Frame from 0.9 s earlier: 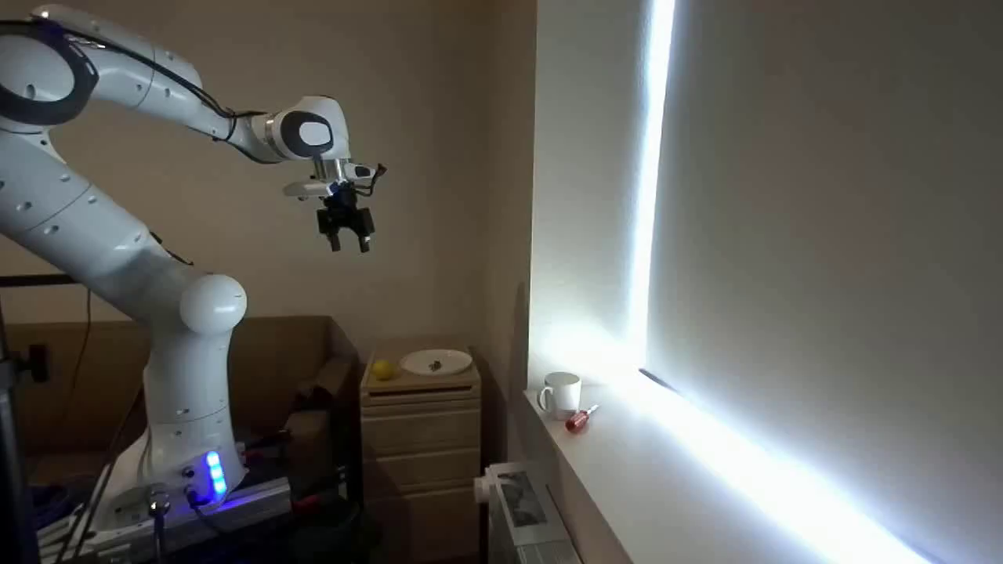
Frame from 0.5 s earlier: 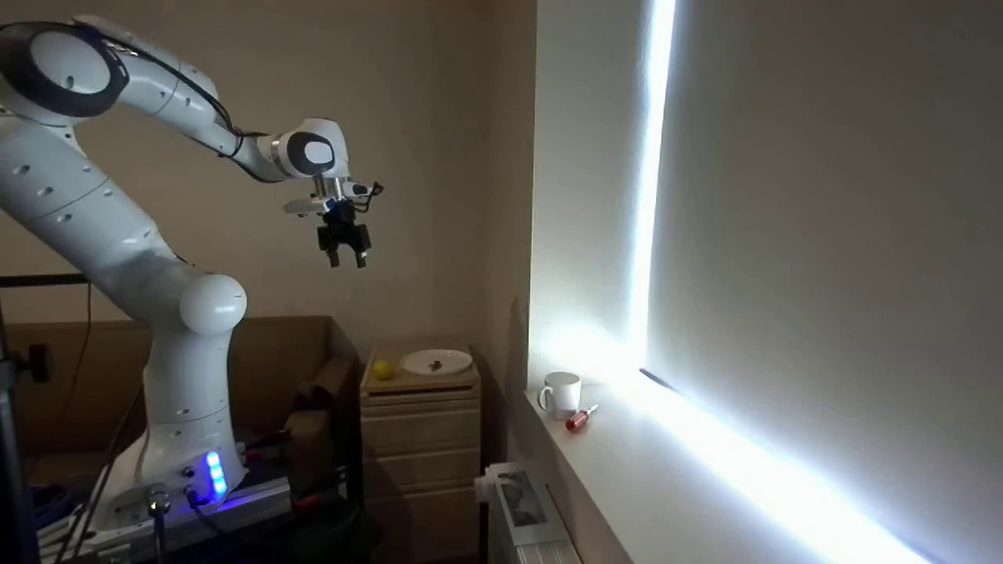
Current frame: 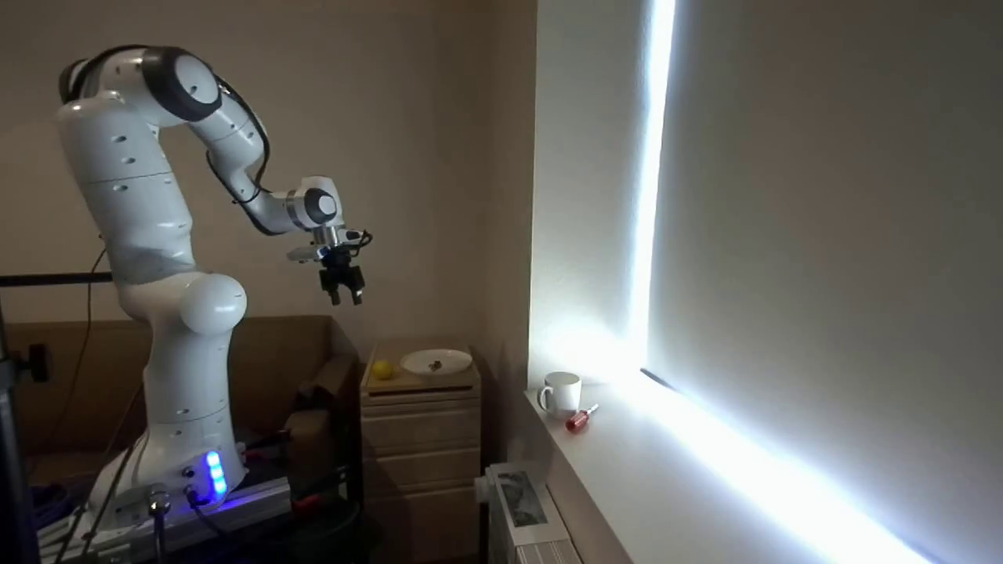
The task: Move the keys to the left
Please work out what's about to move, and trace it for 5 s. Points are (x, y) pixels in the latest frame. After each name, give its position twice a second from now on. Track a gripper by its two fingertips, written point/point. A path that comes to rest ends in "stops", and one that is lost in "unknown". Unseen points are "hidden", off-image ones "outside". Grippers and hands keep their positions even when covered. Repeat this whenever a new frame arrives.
gripper: (359, 304)/(338, 304) (359, 299)/(340, 296) (385, 335)/(376, 328) (395, 341)/(392, 332) (398, 345)/(404, 335) (405, 348)/(415, 337) (406, 357)/(422, 347) (417, 353)/(437, 345) (414, 359)/(437, 354) (420, 363)/(444, 361) (420, 367)/(444, 365)

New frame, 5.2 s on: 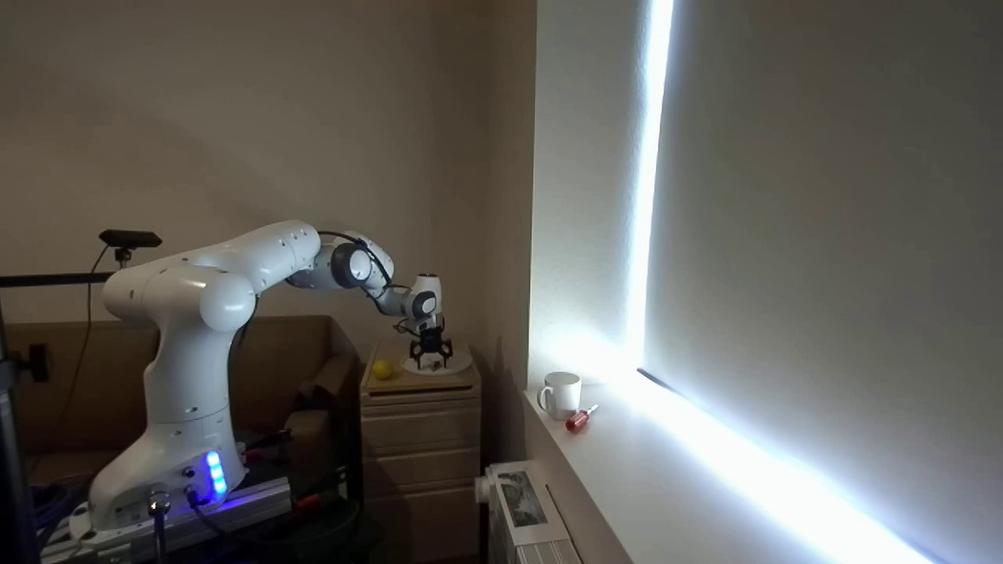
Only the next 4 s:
small bunch of keys: (436, 365) (435, 364) (434, 364) (429, 358) (412, 341) (393, 344) (384, 354) (382, 359) hidden
gripper: (421, 369)/(445, 367) (426, 368)/(439, 367) (433, 367)/(436, 367) (430, 362)/(431, 362) (414, 339)/(415, 338) (395, 342)/(396, 342) (383, 355)/(383, 355) (386, 366)/(387, 366) (382, 370)/(387, 368)

